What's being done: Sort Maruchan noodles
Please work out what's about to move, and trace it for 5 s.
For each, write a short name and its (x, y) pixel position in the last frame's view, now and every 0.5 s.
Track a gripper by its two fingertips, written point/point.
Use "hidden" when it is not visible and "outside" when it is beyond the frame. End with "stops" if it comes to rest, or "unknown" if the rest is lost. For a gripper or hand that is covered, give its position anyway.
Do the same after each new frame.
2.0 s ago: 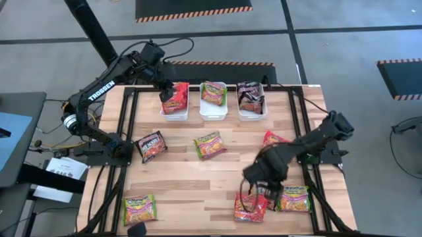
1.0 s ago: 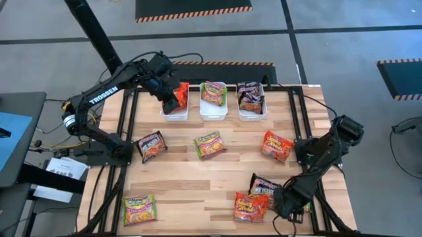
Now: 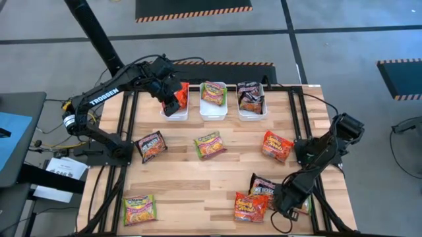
green Maruchan noodle packet: (295, 199) (287, 190) (280, 181) (253, 148) (234, 116) (227, 97) (226, 91) (226, 90) (228, 88) (228, 87) (224, 88)
black fire noodle packet: (264, 191) (259, 189) (254, 188) stops
robot's left gripper: (179, 102)/(180, 106) (179, 102)/(180, 106) (179, 102)/(180, 106) (177, 99)/(179, 103) (175, 93)/(177, 99) (188, 79)/(192, 83) (198, 74)/(201, 77) (212, 81)/(216, 83) (217, 83)/(221, 85) stops
robot's right gripper: (294, 202)/(294, 202) (290, 205)/(290, 205) (283, 188)/(284, 188) (258, 154)/(258, 154) (239, 124)/(239, 123) (232, 102)/(232, 101) (230, 96)/(230, 96) (231, 94)/(231, 94) (235, 94)/(235, 94) (236, 91)/(236, 91) (231, 96)/(231, 96)

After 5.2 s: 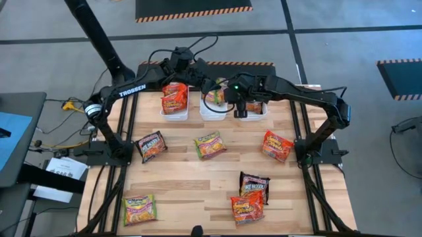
green Maruchan noodle packet: (222, 89) (219, 90) (213, 88) (211, 88) (212, 90) (213, 91) (213, 93) (214, 96) (213, 99) (213, 101) (212, 103)
robot's left gripper: (219, 85)/(221, 88) (220, 88)/(220, 88) (208, 84)/(208, 84) (205, 86)/(205, 86) (206, 85)/(206, 85) (206, 89)/(206, 89) (208, 88)/(208, 88) (205, 91)/(207, 93) (204, 93)/(207, 96) (203, 78)/(205, 80) (197, 79)/(198, 82)
robot's right gripper: (230, 95)/(230, 95) (230, 96)/(230, 94) (233, 90)/(235, 85) (232, 90)/(234, 85) (236, 87)/(238, 82) (238, 84)/(241, 79) (239, 85)/(241, 80) (239, 85)/(241, 80) (239, 85)/(241, 80) (238, 91)/(240, 86) (239, 113)/(242, 109)

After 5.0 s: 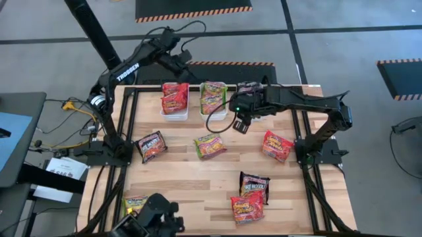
black fire noodle packet: (254, 188) (254, 188) (254, 188) (254, 188) (254, 188) (254, 184) (252, 155) (251, 126) (249, 102) stops
robot's left gripper: (197, 79)/(198, 82) (191, 94)/(191, 98) (191, 105)/(191, 108) (186, 113)/(186, 118) (186, 114)/(186, 120) (183, 112)/(184, 118) (181, 110)/(182, 117) (180, 103)/(180, 110) (179, 100)/(179, 107) stops
robot's right gripper: (239, 113)/(242, 109) (240, 137)/(242, 132) (251, 168)/(253, 157) (258, 181)/(258, 171) (252, 185)/(252, 176) (253, 186)/(253, 183) (247, 173)/(247, 173) (242, 128)/(242, 128) (251, 100)/(251, 99) stops

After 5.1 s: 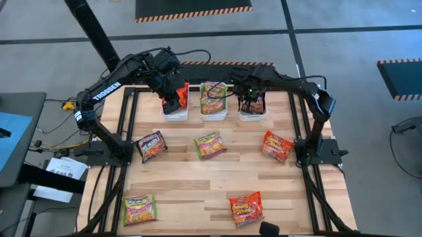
robot's left gripper: (179, 99)/(181, 106) (179, 99)/(181, 106) (179, 99)/(181, 106) (179, 99)/(181, 106) (179, 99)/(181, 106) (179, 97)/(180, 104) (178, 97)/(181, 104) (178, 96)/(180, 103) (177, 96)/(180, 102) (168, 105)/(172, 111) (180, 110)/(184, 115)
robot's right gripper: (251, 98)/(251, 98) (252, 100)/(253, 99) (254, 102)/(256, 97) (251, 109)/(254, 104) (253, 120)/(256, 116) (256, 120)/(259, 115) (256, 106)/(260, 102) (254, 101)/(258, 97) (255, 104)/(259, 99) (253, 102)/(255, 97) (259, 94)/(261, 88)

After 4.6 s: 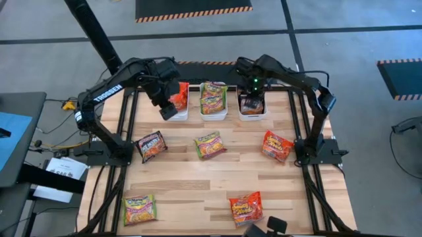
robot's left gripper: (168, 108)/(172, 114) (185, 111)/(188, 117) (196, 129)/(196, 136) (195, 150)/(194, 157) (188, 161)/(186, 169) stops
robot's right gripper: (253, 101)/(255, 96) (260, 93)/(263, 87) (263, 97)/(268, 92) (263, 118)/(267, 113) (267, 146)/(271, 140) (263, 170)/(267, 161) (263, 186)/(266, 180) (259, 195)/(262, 188) (254, 201)/(256, 192) (252, 203)/(253, 195) (251, 205)/(252, 199)

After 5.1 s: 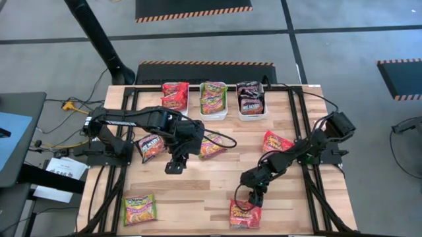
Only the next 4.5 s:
red noodle packet: (245, 214) (245, 213) (239, 208) (232, 195) (231, 184) (231, 180) (231, 177) stops
robot's left gripper: (188, 160)/(186, 168) (188, 159)/(186, 167) (187, 159)/(185, 167) (185, 154)/(183, 163) (185, 152)/(185, 161) (198, 156)/(199, 165) (208, 163)/(209, 172) (215, 167)/(216, 176) (222, 170)/(223, 178) (220, 170)/(222, 178)
robot's right gripper: (251, 204)/(252, 200) (252, 202)/(252, 202) (241, 197)/(241, 197) (232, 181)/(232, 181) (232, 170)/(232, 170) (235, 166)/(235, 165) stops

